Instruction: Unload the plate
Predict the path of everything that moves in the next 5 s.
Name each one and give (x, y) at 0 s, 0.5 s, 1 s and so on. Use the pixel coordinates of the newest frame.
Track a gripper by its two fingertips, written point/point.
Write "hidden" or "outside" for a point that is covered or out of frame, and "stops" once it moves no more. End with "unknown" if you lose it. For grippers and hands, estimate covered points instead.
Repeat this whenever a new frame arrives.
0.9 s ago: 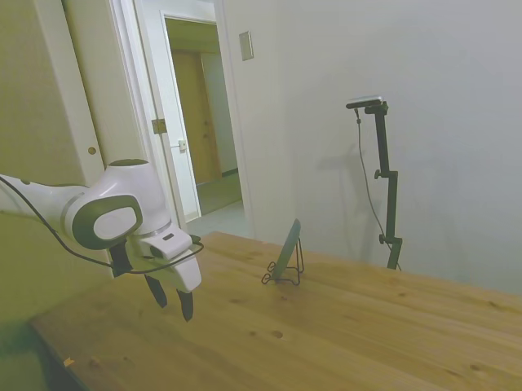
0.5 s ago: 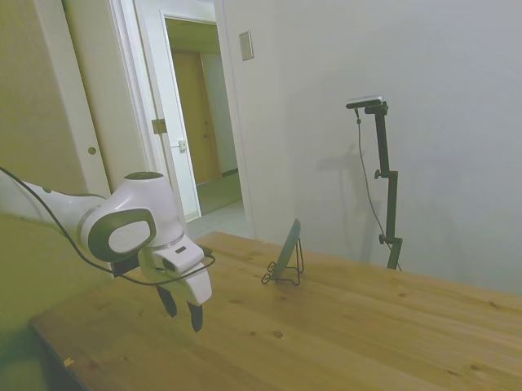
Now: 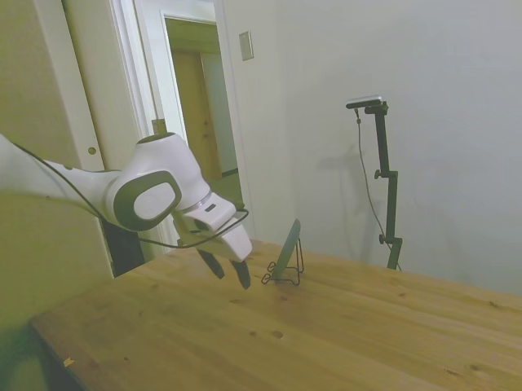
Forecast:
green plate: (286, 249) (286, 249) (286, 249) (286, 249) (286, 249) (286, 249) (286, 249) (278, 238) (270, 227) (239, 221) (212, 246)
gripper: (243, 288)/(220, 278) (290, 243)/(265, 238) (303, 234)/(279, 231) (299, 228)/(277, 228) (307, 230)/(285, 234) (306, 231)/(286, 236) (303, 232)/(293, 235) (300, 235)/(299, 235) (291, 223)/(291, 223) (251, 203)/(251, 203) (216, 230)/(216, 230)

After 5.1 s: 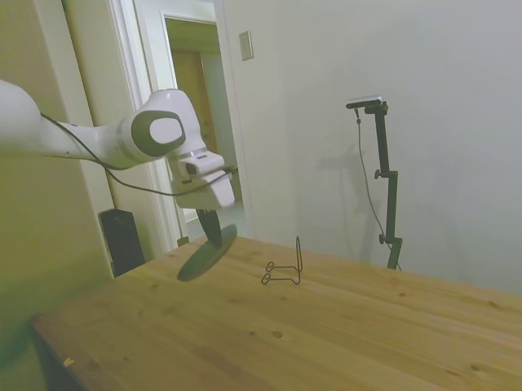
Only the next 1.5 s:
green plate: (207, 253) (214, 309) (213, 314) (213, 319)
gripper: (218, 243)/(218, 243) (231, 308)/(231, 308) (241, 331)/(241, 331) (239, 335)/(239, 335)

